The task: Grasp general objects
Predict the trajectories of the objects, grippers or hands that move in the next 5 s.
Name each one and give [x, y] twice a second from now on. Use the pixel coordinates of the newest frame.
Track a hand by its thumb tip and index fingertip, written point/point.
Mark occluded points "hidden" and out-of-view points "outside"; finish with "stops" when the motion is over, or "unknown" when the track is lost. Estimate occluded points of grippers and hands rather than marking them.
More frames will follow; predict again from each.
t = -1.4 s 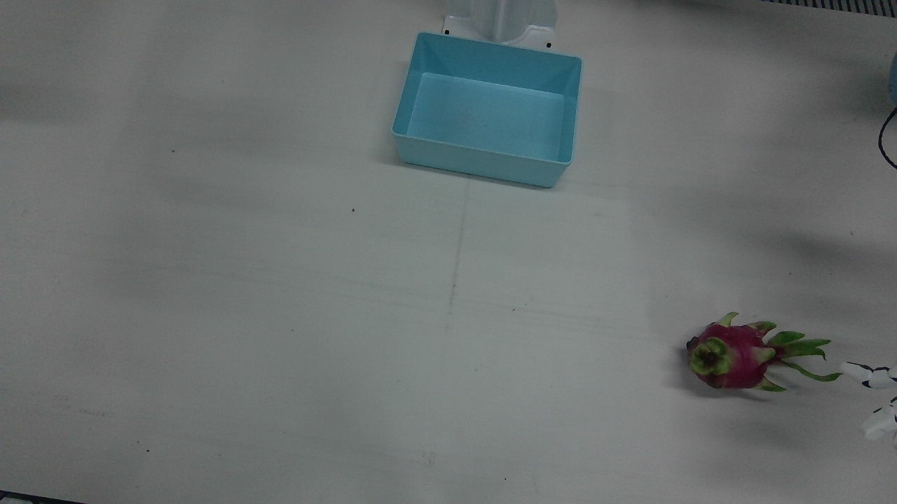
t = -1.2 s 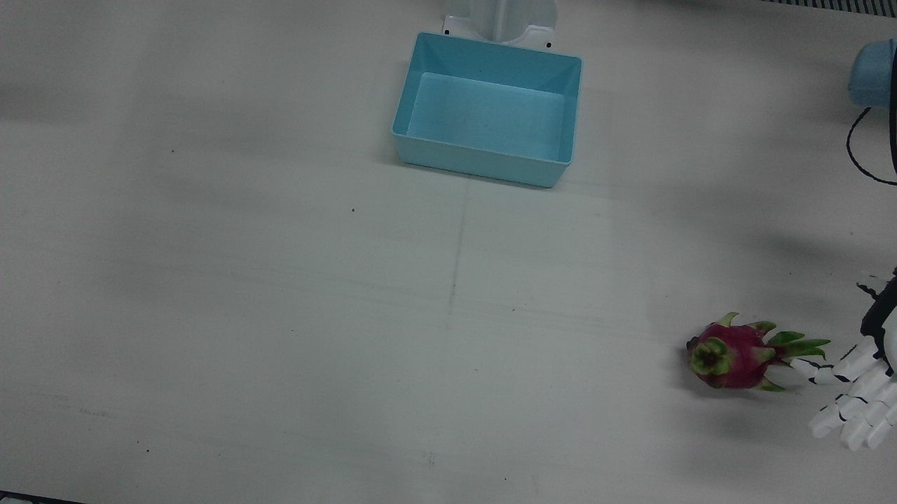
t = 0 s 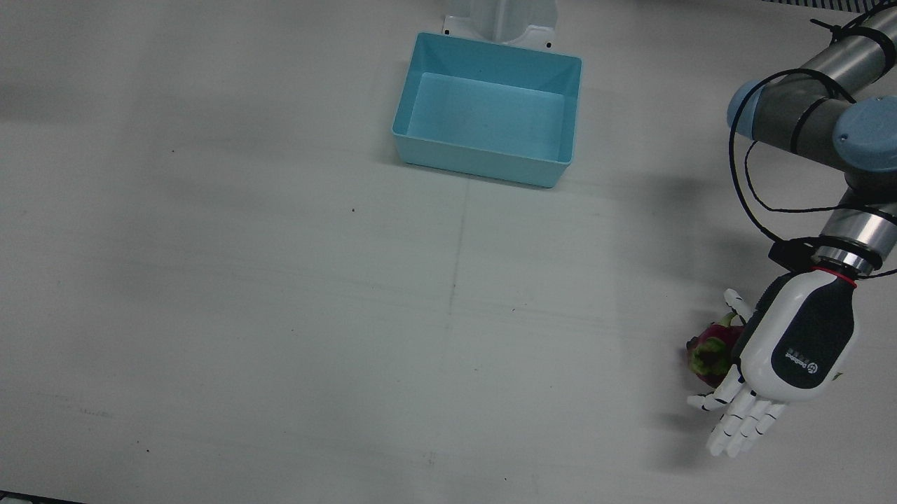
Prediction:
pink dragon fruit: [740, 356] [738, 354] [733, 352] [728, 349] [726, 345] [724, 341] [646, 288] [548, 222] [507, 162] [494, 121] [482, 80]
white five-fingered robot hand: [729, 293]/[688, 400] [730, 301]/[693, 409] [721, 298]/[691, 394] [710, 292]/[688, 374] [715, 290]/[685, 369] [722, 289]/[682, 365] [654, 244]/[598, 305] [566, 189]/[494, 231] [554, 135]/[459, 151] [535, 94]/[448, 100] [516, 54]/[437, 51]

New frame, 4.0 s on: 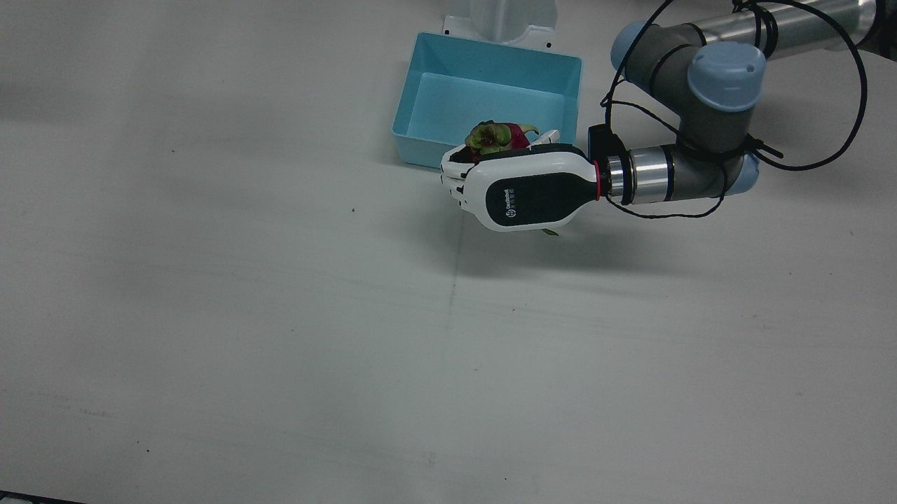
pink dragon fruit: [506, 160] [494, 119] [481, 78] [468, 59] [454, 74] [447, 81] stops
white five-fingered robot hand: [554, 133]/[458, 147] [534, 93]/[448, 98] [515, 52]/[437, 49] [503, 23]/[420, 19] [502, 10]/[394, 17] [571, 88]/[478, 119] [707, 254]/[669, 323] [840, 365]/[842, 454] outside outside outside

